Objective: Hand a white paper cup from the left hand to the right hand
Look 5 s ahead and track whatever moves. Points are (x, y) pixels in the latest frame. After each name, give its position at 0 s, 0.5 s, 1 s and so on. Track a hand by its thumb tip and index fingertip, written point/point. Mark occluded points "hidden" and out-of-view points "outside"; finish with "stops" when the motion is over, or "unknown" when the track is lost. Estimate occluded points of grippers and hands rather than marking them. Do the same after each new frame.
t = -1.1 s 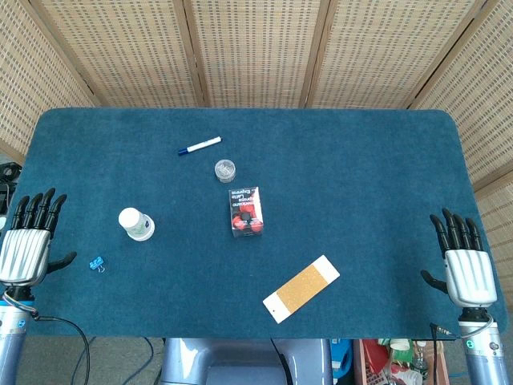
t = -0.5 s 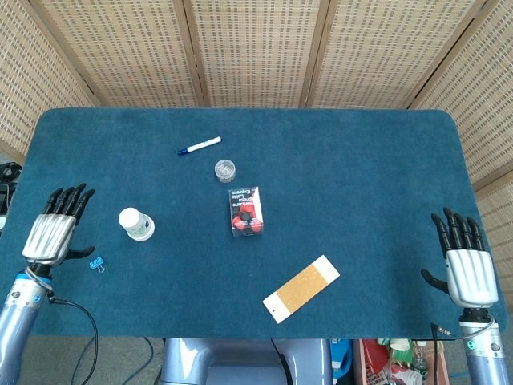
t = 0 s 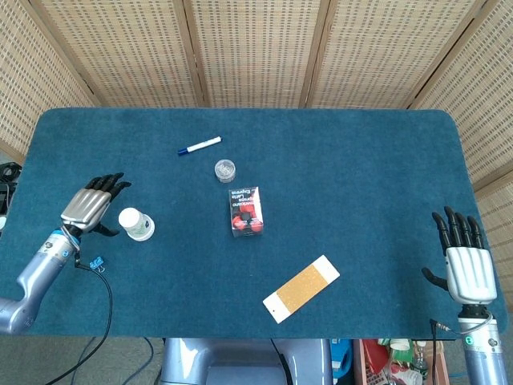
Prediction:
stack of white paper cups: (136, 224) (140, 222) (142, 224) (143, 213) (172, 198) (236, 202) (276, 207) (289, 208) stops
white paper cup: (138, 225) (141, 224) (143, 225) (145, 214) (176, 199) (240, 202) (280, 208) (293, 209) (294, 210) (295, 212) (299, 213)
left robot hand: (118, 233)/(130, 184) (133, 229)/(144, 200) (138, 234)/(147, 211) (140, 224)/(143, 199) (165, 207)/(161, 182) (225, 207)/(224, 186) (265, 210)/(265, 188) (280, 210)/(279, 188) stops
right robot hand: (423, 269)/(434, 213) (423, 268)/(434, 213) (424, 268)/(435, 212) (423, 267)/(434, 211) (417, 260)/(419, 207) (396, 242)/(384, 203) (353, 228)/(335, 207) (322, 223)/(307, 208) (309, 221)/(295, 209) stops

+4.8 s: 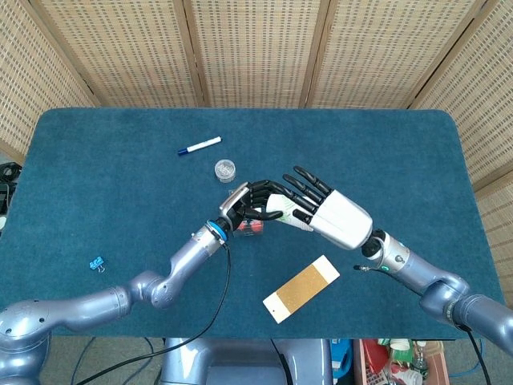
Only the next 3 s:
stack of white paper cups: (291, 211) (285, 206) (221, 185) (160, 180) (128, 204) (137, 211) (138, 212)
white paper cup: (296, 213) (303, 213) (327, 223) (348, 229) (374, 221) (338, 226) (344, 228)
left robot hand: (282, 214)/(282, 192) (277, 210)/(276, 188) (214, 190)/(211, 167) (155, 188)/(152, 164) (127, 211)/(124, 188) (133, 217)/(128, 164) (107, 226)/(92, 168)
right robot hand: (307, 223)/(293, 211) (313, 224)/(301, 213) (330, 222)/(311, 202) (341, 224)/(316, 201) (357, 220)/(321, 213) (325, 224)/(290, 212) (371, 242)/(356, 205)

